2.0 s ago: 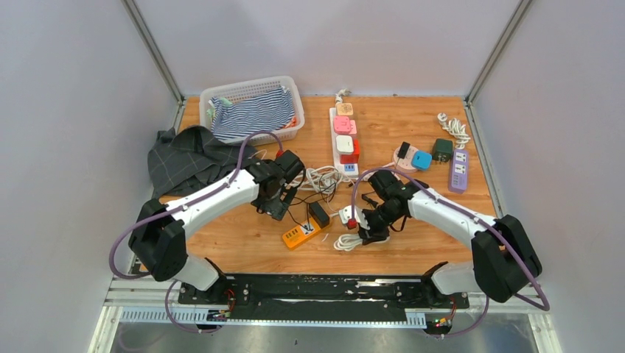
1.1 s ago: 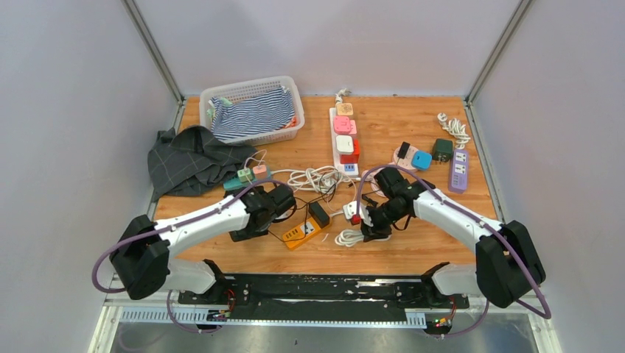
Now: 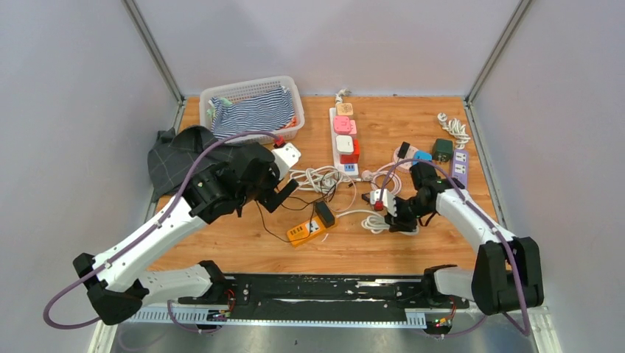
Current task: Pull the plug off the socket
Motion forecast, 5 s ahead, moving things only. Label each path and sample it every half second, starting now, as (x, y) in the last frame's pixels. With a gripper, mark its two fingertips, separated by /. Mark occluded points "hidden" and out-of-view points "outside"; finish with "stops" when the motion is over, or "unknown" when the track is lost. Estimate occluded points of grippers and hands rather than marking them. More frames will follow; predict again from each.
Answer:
orange power strip: (308, 230) (342, 220) (345, 219) (345, 219) (345, 219) (346, 220) (351, 223) stops
black plug adapter: (324, 214) (357, 206) stops
bundled white cord of orange strip: (389, 225) (418, 230) (418, 243) (418, 241) (418, 241) (415, 239) (411, 232) stops
robot's left gripper: (256, 169)/(280, 193) (302, 176)/(324, 194) (315, 181)/(333, 203) (297, 197)/(317, 213) (302, 203)/(320, 220) (317, 212)/(330, 238) (331, 212)/(344, 239) (341, 221)/(353, 244) (345, 221)/(362, 237) (341, 226)/(355, 239) (328, 240)/(347, 250)
robot's right gripper: (390, 230)/(390, 222) (421, 235)/(422, 227) (414, 222)/(417, 192) (362, 212)/(368, 190) (354, 216)/(365, 199) (360, 210)/(365, 203) stops

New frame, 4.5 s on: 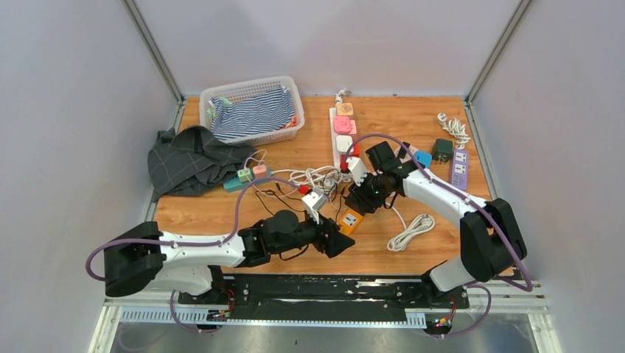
robot's left gripper: (341, 227)/(355, 240) (328, 239)/(347, 249) (333, 225)/(351, 234) (338, 225)/(350, 232) stops

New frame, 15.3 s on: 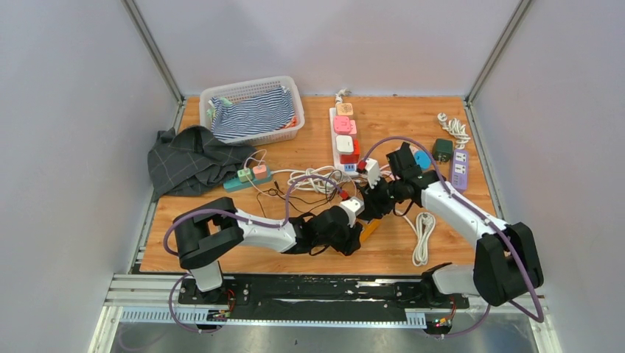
orange power strip: (365, 231) (359, 241) (355, 247) stops
black plug adapter: (370, 209) (366, 200) (366, 194) (373, 186) (377, 176) (377, 176) (378, 176) (380, 174) (376, 179) (376, 175) (386, 163)
coiled white cord of teal strip: (316, 179) (316, 179) (316, 179) (316, 179) (316, 179) (316, 179) (315, 179) (312, 182) (302, 191) (291, 199) (289, 200)
robot's left gripper: (350, 239)/(360, 247) (353, 244)/(362, 253) (339, 231)/(355, 248) (291, 196)/(310, 205) (263, 212)/(281, 204) (260, 215)/(273, 207) (269, 198)/(269, 198) (239, 177)/(239, 177) (219, 162)/(219, 162) (240, 119)/(240, 119) (235, 56)/(235, 56)
robot's right gripper: (361, 215)/(366, 209) (366, 197)/(371, 192) (366, 198)/(371, 192) (381, 183)/(384, 174) (383, 181)/(386, 172) (383, 181)/(386, 173) (384, 181)/(387, 172) (385, 178)/(389, 170) (381, 181)/(384, 174) (379, 180)/(382, 174) (388, 168)/(391, 162)

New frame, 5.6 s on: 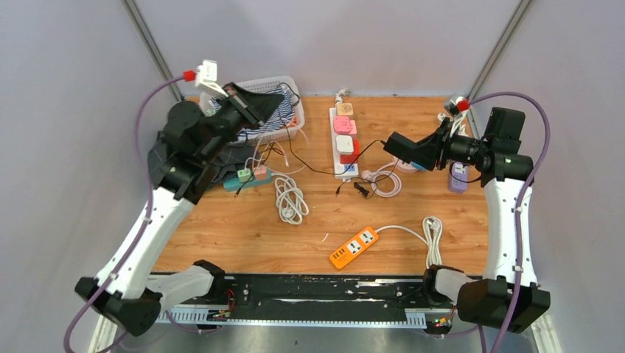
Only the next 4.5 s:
black plug adapter: (399, 146) (402, 143) (408, 129) (424, 132) (444, 169) (454, 192) (458, 180) (459, 172) (450, 176) (443, 179)
robot's left gripper: (282, 94)/(282, 94) (290, 22)/(290, 22) outside outside (351, 123)/(351, 123) (371, 162)/(371, 162) (377, 171)/(377, 171) (379, 175)/(379, 175) (380, 178)/(380, 178) (377, 183)/(377, 183)
robot's right gripper: (404, 153)/(408, 148) (407, 151)/(412, 145) (412, 139)/(417, 132) (424, 141)/(430, 135) (451, 176)/(460, 173) (456, 207)/(464, 205) (460, 199)/(468, 198) (461, 176)/(469, 176) (447, 176)/(453, 177) (441, 184)/(448, 186)

